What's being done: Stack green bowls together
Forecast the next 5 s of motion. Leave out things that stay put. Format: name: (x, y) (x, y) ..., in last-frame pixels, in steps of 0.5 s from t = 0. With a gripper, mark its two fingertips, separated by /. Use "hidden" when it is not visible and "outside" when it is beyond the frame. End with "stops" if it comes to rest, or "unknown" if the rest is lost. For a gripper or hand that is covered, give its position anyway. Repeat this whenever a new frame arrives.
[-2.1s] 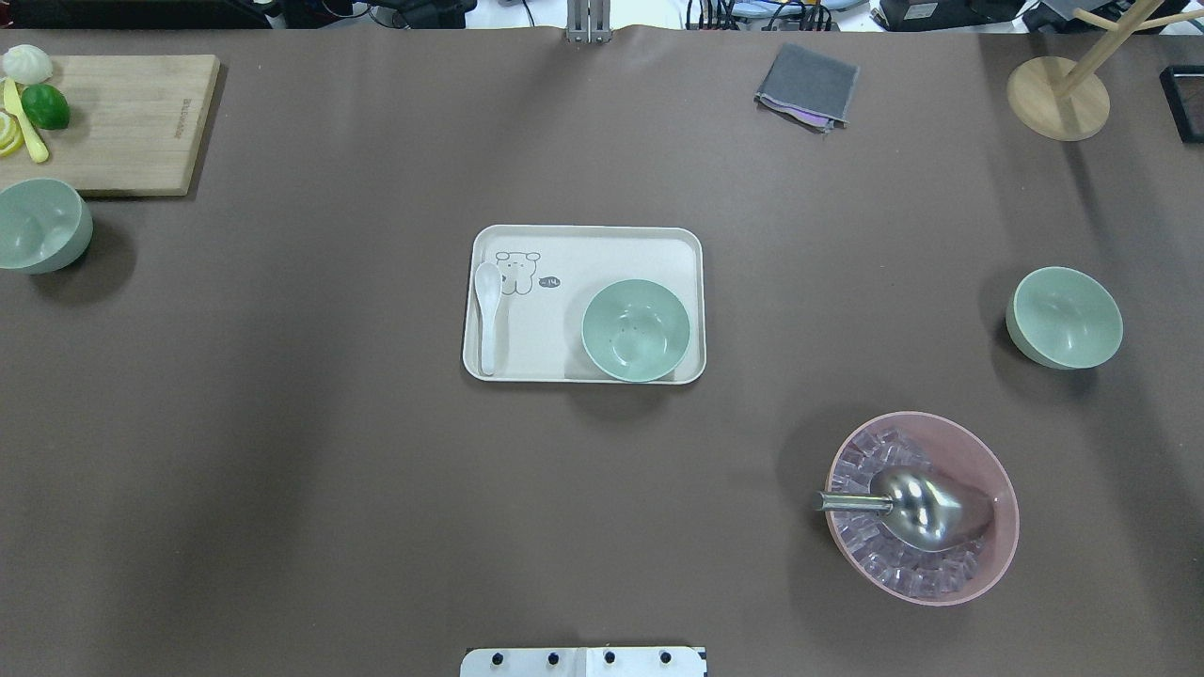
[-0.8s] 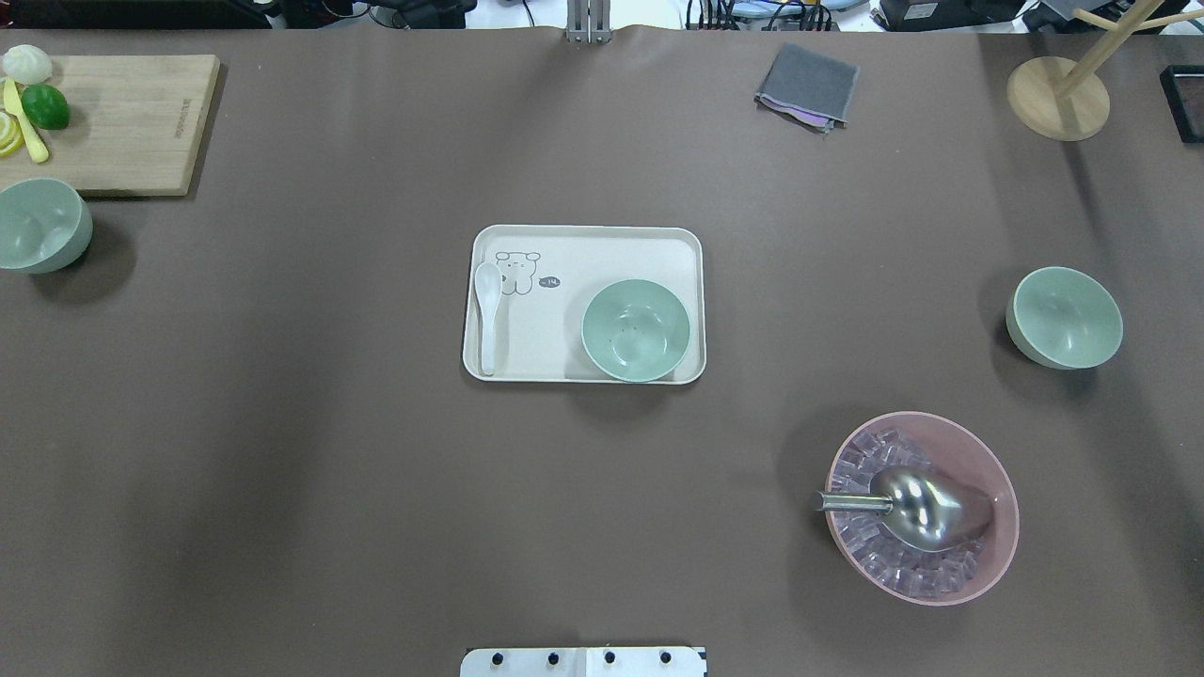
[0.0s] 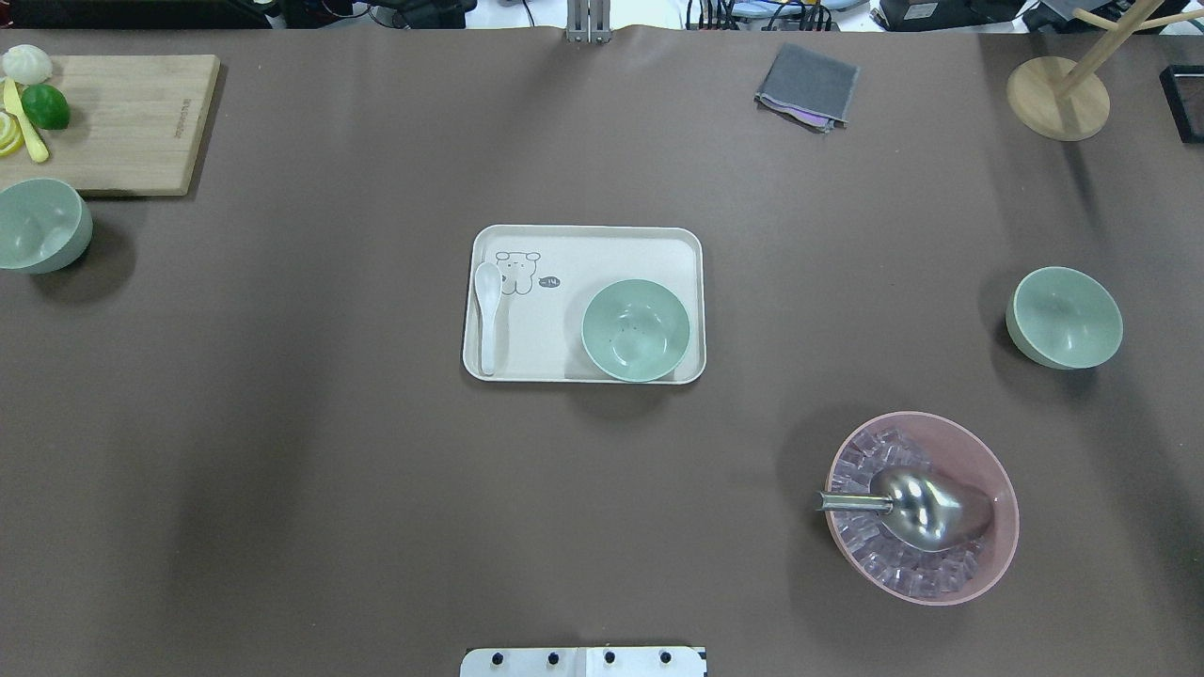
green bowl: (34, 226) (34, 226) (34, 226) (34, 226) (34, 226) (34, 226) (33, 226) (32, 227) (28, 243) (56, 228) (165, 205)
robot's left gripper: outside outside outside outside outside/(6, 205) outside/(7, 235) outside/(16, 253) outside/(11, 259) (3, 253)/(7, 255) (37, 236)/(40, 237) (126, 210)/(129, 210)

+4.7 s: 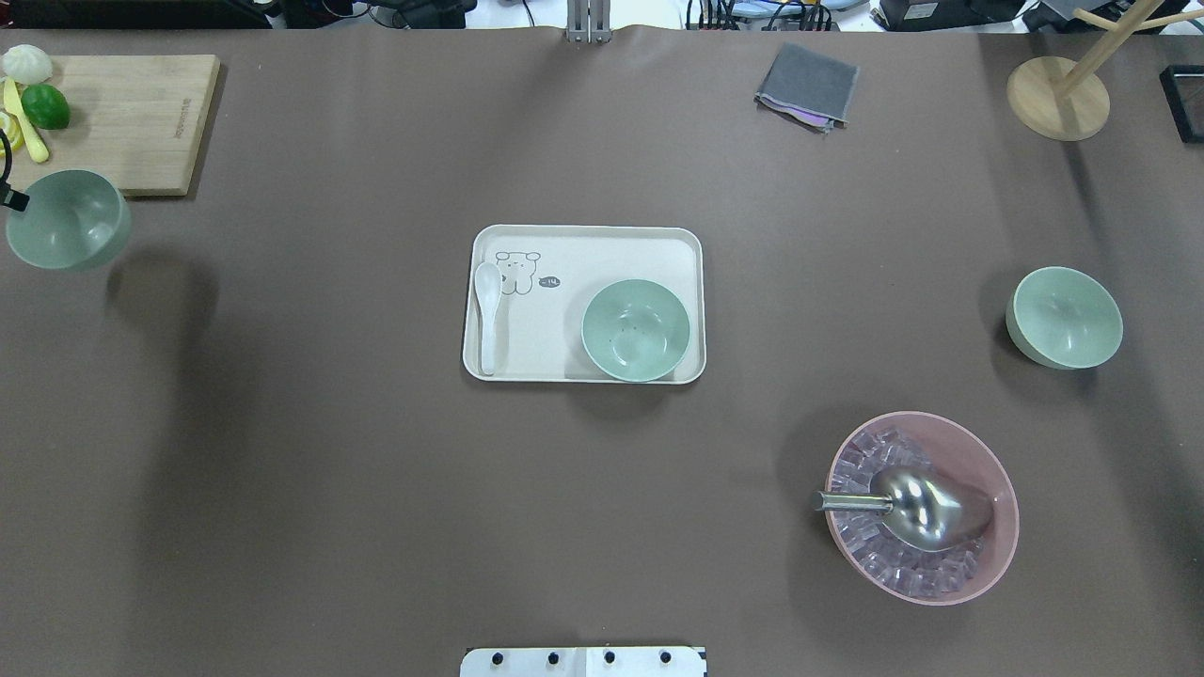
green bowl: (68, 220) (222, 195) (399, 227) (570, 263) (635, 284) (638, 299) (640, 315) (644, 326) stops
robot's left gripper: (57, 223)/(60, 224) (179, 216)/(182, 216) (350, 249)/(354, 248) (509, 289)/(513, 289) (581, 308)/(585, 308) (594, 335)/(598, 335) (594, 341)/(598, 340) stops

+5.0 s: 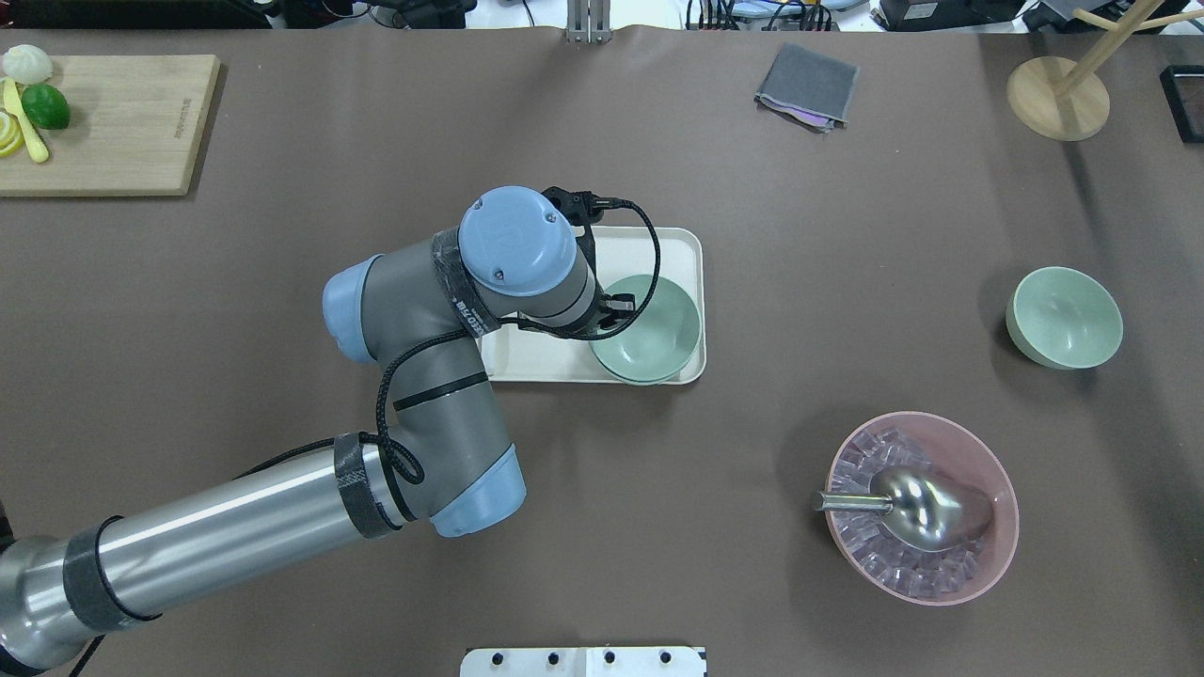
robot's left gripper: (596, 347)/(601, 346) (573, 343)/(621, 340) (515, 321)/(588, 326) (312, 254)/(386, 273) (52, 264)/(119, 274) outside stops
robot's right gripper: outside outside outside outside outside (1166, 287)/outside (1115, 296)/(1176, 294) (1100, 309)/(1146, 308) (1111, 315)/(1130, 315) (1104, 317)/(1124, 317) (1109, 316)/(1116, 315)

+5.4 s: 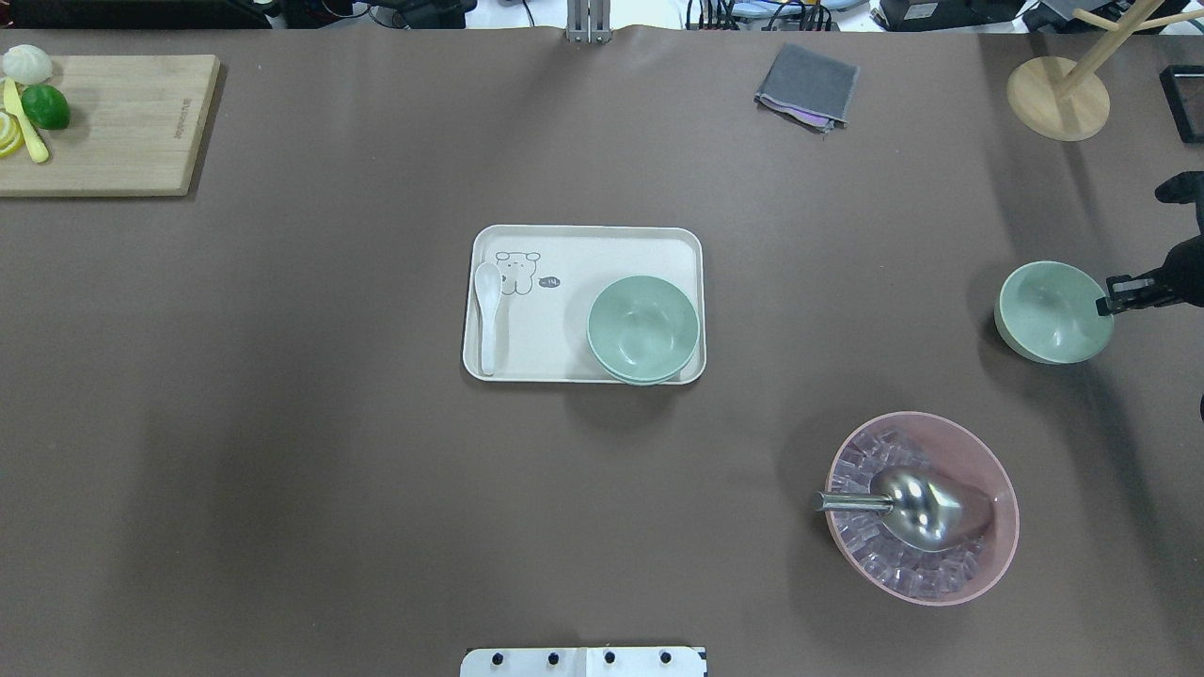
green bowl: (1053, 312) (1015, 220) (952, 165) (861, 143) (763, 183) (685, 222) (625, 278) (630, 308) (643, 319) stops
robot's right gripper: (1102, 306)/(1105, 306) (1065, 217)/(1067, 217) (999, 149)/(1002, 150) (919, 154)/(922, 155) (813, 194)/(816, 194) (711, 250)/(714, 251) (676, 304)/(679, 305) (693, 318)/(696, 319) (703, 323)/(706, 324) stops

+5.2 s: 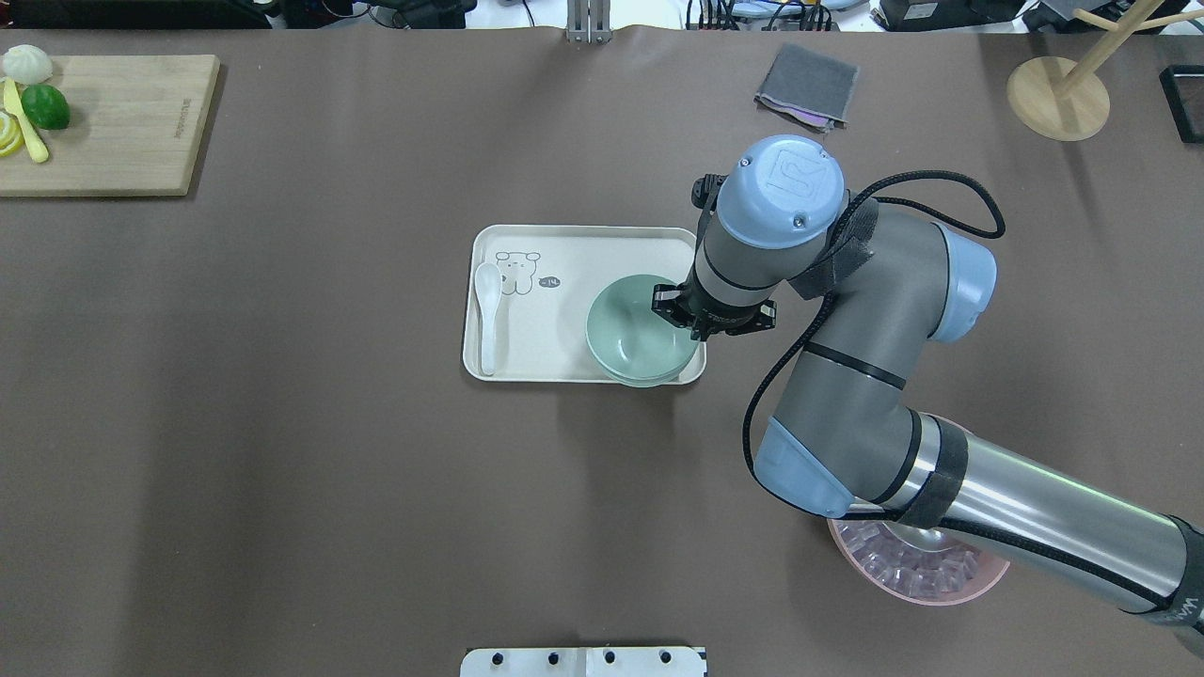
robot's right gripper: (698, 331)/(702, 331) (698, 329)/(701, 329) (691, 322)/(694, 322) (695, 323)/(698, 323) (697, 323)/(700, 324) (697, 322)/(700, 323) (688, 300)/(725, 304) (713, 263)/(785, 269) (859, 227)/(934, 222) (1061, 225)/(1141, 220) outside

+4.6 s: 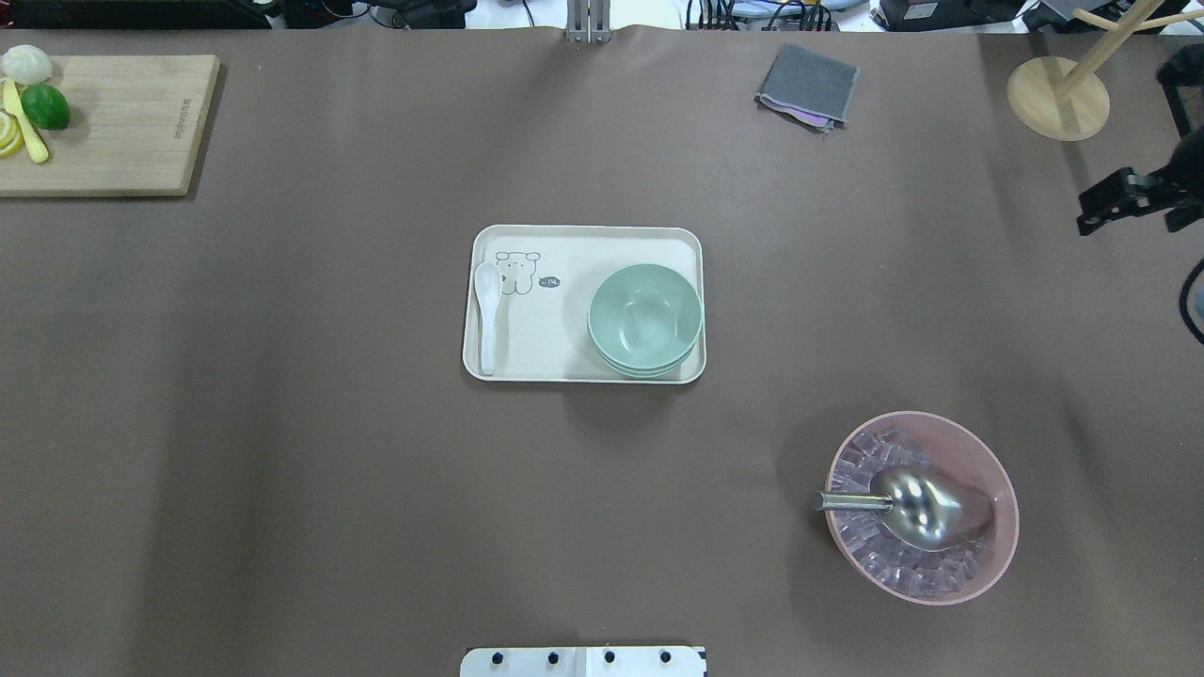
robot's right gripper: (1082, 228)/(1163, 225) outside outside outside outside outside outside outside outside outside outside

